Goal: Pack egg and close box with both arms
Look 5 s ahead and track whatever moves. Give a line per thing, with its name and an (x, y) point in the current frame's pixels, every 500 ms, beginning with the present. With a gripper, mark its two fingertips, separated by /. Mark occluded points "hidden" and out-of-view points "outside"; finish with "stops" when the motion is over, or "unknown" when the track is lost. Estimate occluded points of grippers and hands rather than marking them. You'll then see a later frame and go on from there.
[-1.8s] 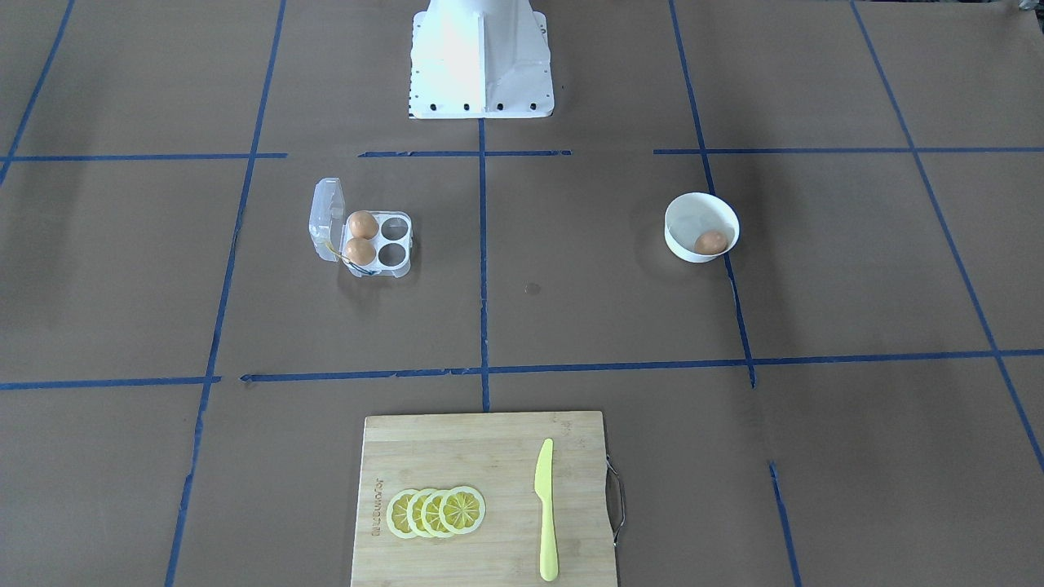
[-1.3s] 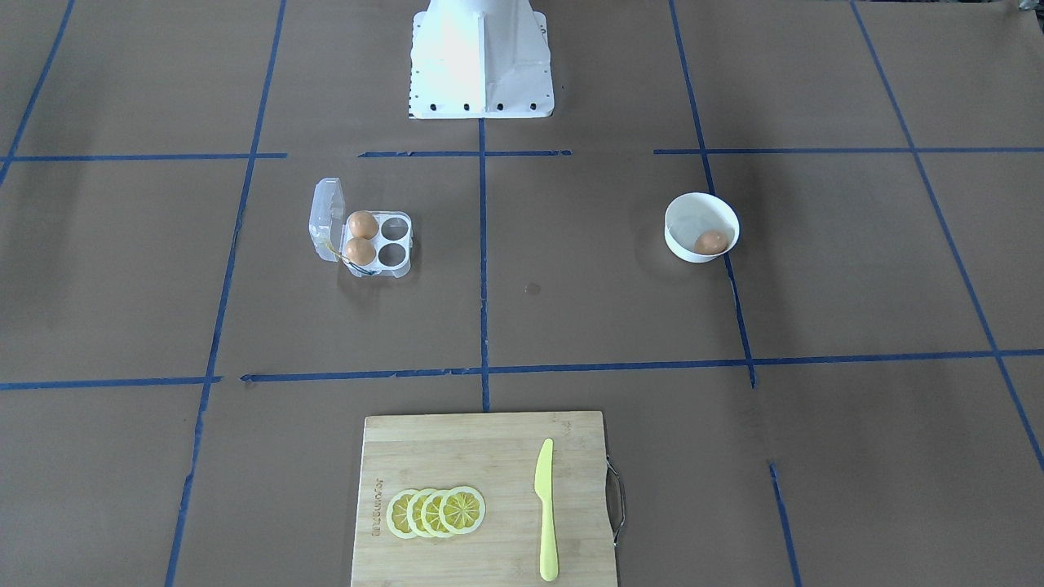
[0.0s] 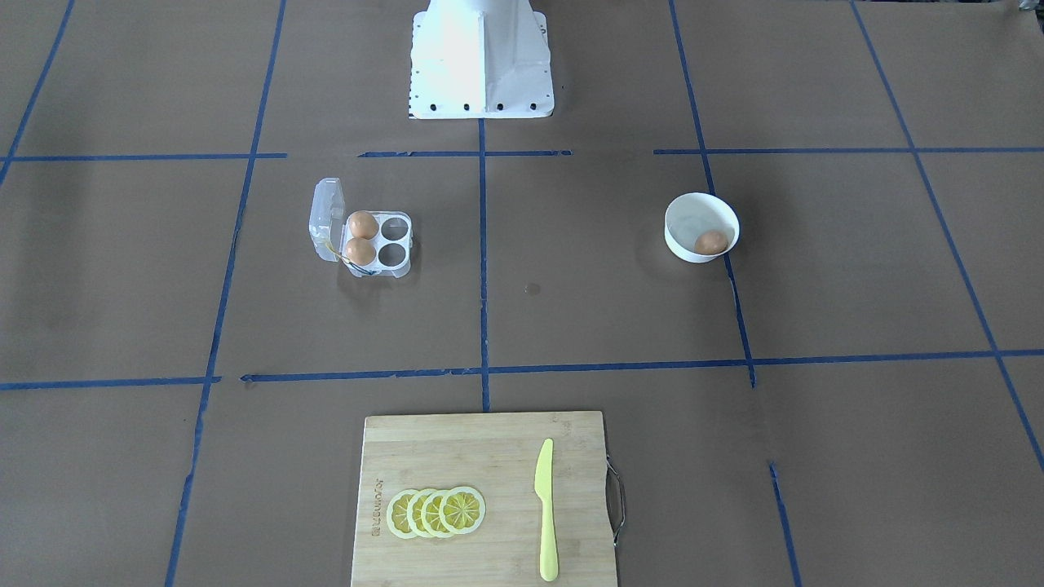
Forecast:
brown egg: (711, 243) (711, 243) (711, 243) (711, 243) (711, 243) (710, 243) (707, 243) (703, 241) (699, 239) (691, 234) (672, 219)
robot's left gripper: outside outside/(996, 292) (873, 315)/(814, 267) (766, 280)/(721, 240) (741, 246)/(715, 223) (727, 244)/(702, 221) (719, 251)/(694, 228) (717, 253)/(692, 231) (707, 256)/(686, 236) (703, 252)/(683, 233) (698, 233)/(678, 211)

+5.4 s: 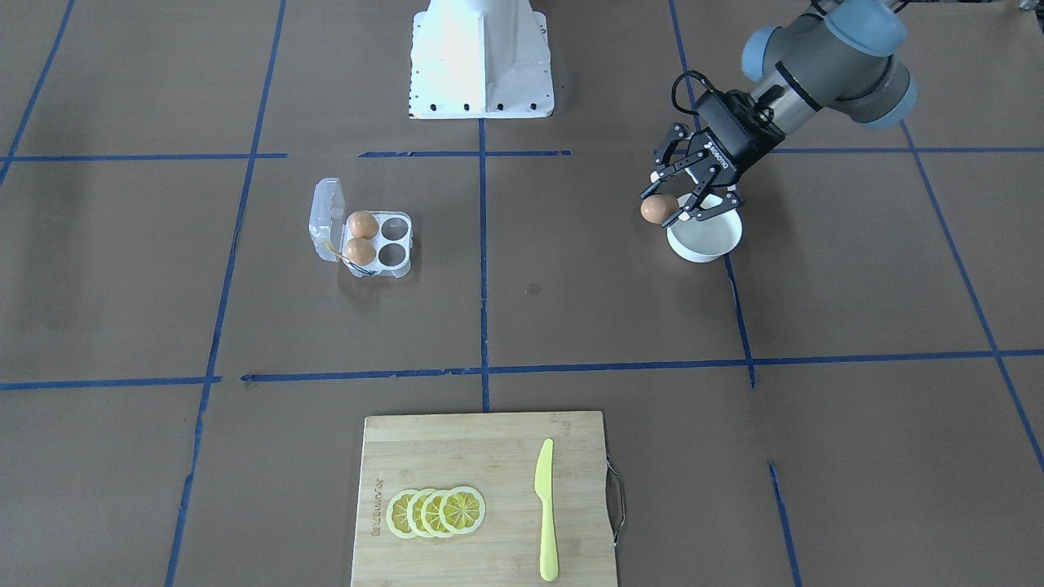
brown egg: (657, 209) (573, 204) (488, 198) (415, 196) (393, 204) (381, 213) (380, 220) (383, 223) (387, 224) stops
robot's left gripper: (661, 226)/(643, 201) (557, 215)/(543, 186) (467, 200)/(455, 173) (415, 211)/(402, 187) (393, 217)/(379, 194) (383, 231)/(368, 209) (385, 232)/(369, 209) (396, 232)/(367, 193) (408, 242)/(378, 196) (508, 263)/(469, 220) (735, 301)/(670, 265)

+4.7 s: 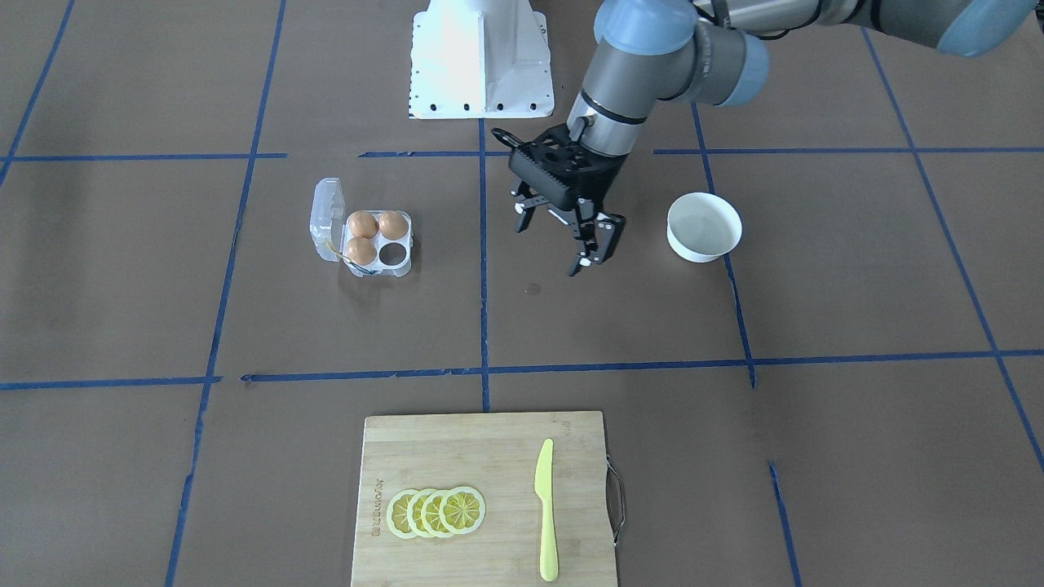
robot's left gripper: (563, 272)/(517, 231) (816, 310)/(746, 277) (1026, 310)/(948, 296) outside outside stops
robot's right gripper: outside outside outside outside (15, 236)/outside (142, 241)/(117, 244) (259, 232)/(259, 232) (356, 219)/(356, 219) (326, 232)/(326, 232) (211, 257)/(211, 257) (53, 245)/(35, 247)

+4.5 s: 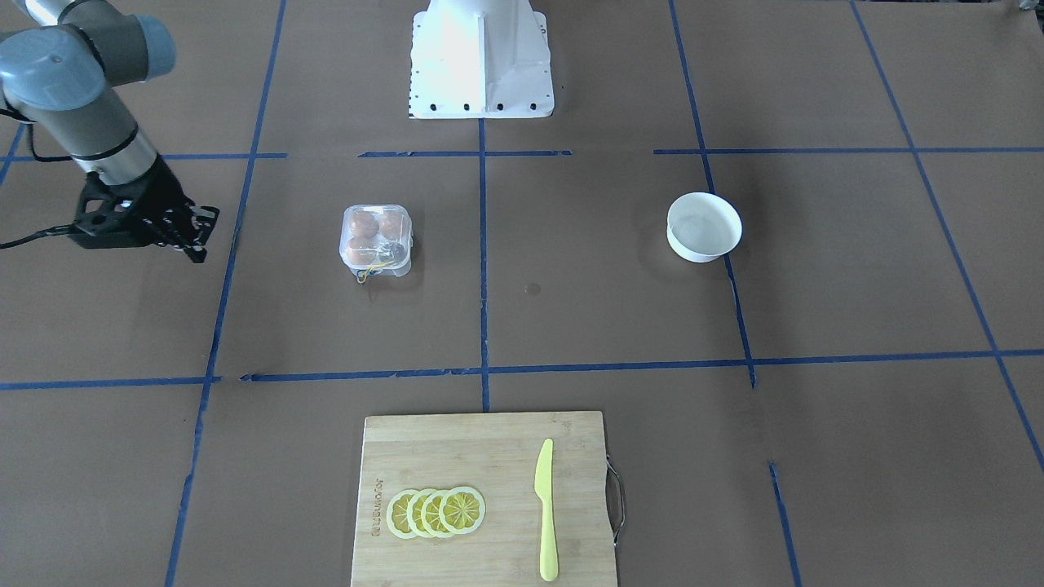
robot's right gripper: (207, 257)/(207, 257) (50, 245)/(31, 246) outside outside outside stops

